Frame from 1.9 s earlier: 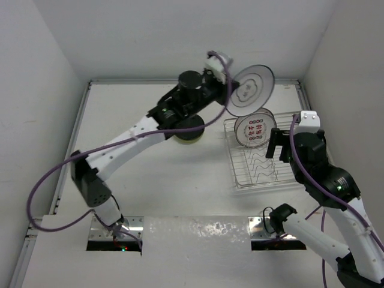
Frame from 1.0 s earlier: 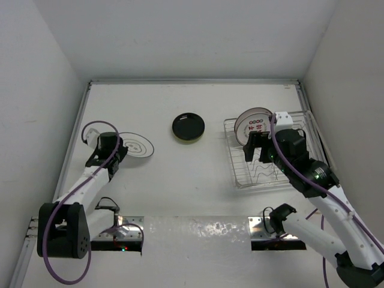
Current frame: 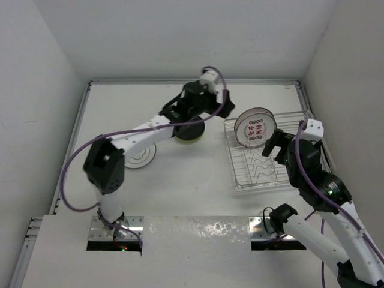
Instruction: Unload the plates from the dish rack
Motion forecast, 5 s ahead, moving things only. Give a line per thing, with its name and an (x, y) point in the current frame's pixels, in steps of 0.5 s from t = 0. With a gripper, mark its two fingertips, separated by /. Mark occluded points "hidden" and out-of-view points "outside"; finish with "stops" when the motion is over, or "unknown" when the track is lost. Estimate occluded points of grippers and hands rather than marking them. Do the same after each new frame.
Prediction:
white plate with red characters: (256, 130) (256, 130) (256, 130) (256, 130) (256, 130) (257, 133) (257, 133) (257, 133) (257, 132) (244, 93) (200, 95)
wire dish rack: (275, 149) (276, 151) (276, 151) (276, 151) (277, 151) (278, 152) (278, 152) (278, 152) (279, 153) (281, 156) (281, 156)
robot's left gripper: (216, 98)/(233, 105) (239, 124)/(245, 130) (248, 112)/(253, 118) (253, 105)/(258, 112) (257, 110)/(261, 117) (255, 118)/(257, 121) (255, 117)/(258, 121) (256, 120)/(256, 120) (254, 120)/(254, 120) (233, 74)/(233, 74) (161, 91)/(161, 91)
robot's right gripper: (267, 139)/(292, 146) (279, 141)/(305, 147) (277, 141)/(304, 146) (277, 141)/(303, 145) (277, 141)/(304, 145) (277, 141)/(304, 145) (277, 141)/(304, 145) (276, 141)/(303, 145) (275, 141)/(302, 145) (253, 129)/(278, 131) (209, 123)/(223, 122)

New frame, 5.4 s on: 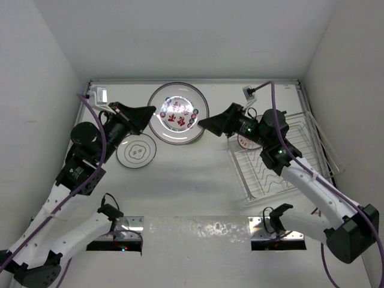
white plate with red characters: (178, 113) (182, 129) (158, 140) (142, 148) (133, 150) stops
plate with orange sunburst: (257, 132) (257, 132) (257, 132) (257, 132) (257, 132) (257, 132) (257, 132) (257, 132) (259, 132) (258, 126) (253, 104)
wire dish rack: (281, 156) (281, 156) (281, 156) (281, 156) (281, 156) (281, 156) (281, 156) (282, 156) (283, 157) (280, 154) (276, 150)
robot's left gripper: (154, 106)/(154, 106) (142, 116)/(160, 111) (85, 119)/(109, 107) (90, 140)/(115, 131) (89, 142)/(113, 132) (93, 140)/(117, 132) (154, 131)/(173, 130) (236, 111)/(245, 119) (249, 127)/(252, 129) (251, 120)/(251, 120) (238, 99)/(238, 99)
robot's right gripper: (199, 121)/(206, 120) (198, 123)/(198, 123) (177, 134)/(177, 134) (155, 145)/(156, 145) (132, 140)/(149, 142) (140, 133)/(160, 133) (204, 127)/(226, 126) (271, 137)/(298, 139) (278, 145)/(305, 146) stops

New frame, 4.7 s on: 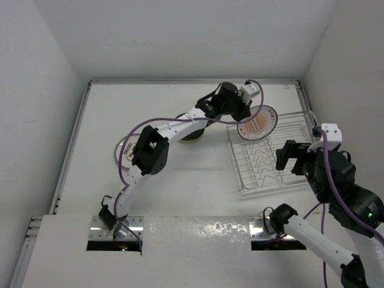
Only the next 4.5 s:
plate with orange sunburst: (257, 123) (250, 94) (221, 113) (206, 125) (197, 131) (159, 132) (141, 147) (134, 151) stops
robot's left gripper: (248, 112)/(248, 112) (236, 86)/(236, 86) (199, 109)/(199, 109) (188, 124)/(189, 124) (141, 125)/(162, 120) (90, 142)/(113, 131) (98, 141)/(121, 133) (95, 142)/(118, 133) (102, 139)/(125, 130) (93, 141)/(115, 131)
robot's right gripper: (277, 148)/(305, 149) (269, 144)/(295, 146) (230, 128)/(249, 127) (222, 127)/(224, 127) (214, 132)/(214, 132) (173, 130)/(173, 130) (152, 144)/(156, 144) (141, 147)/(160, 143) (217, 131)/(241, 125) (282, 149)/(311, 148)

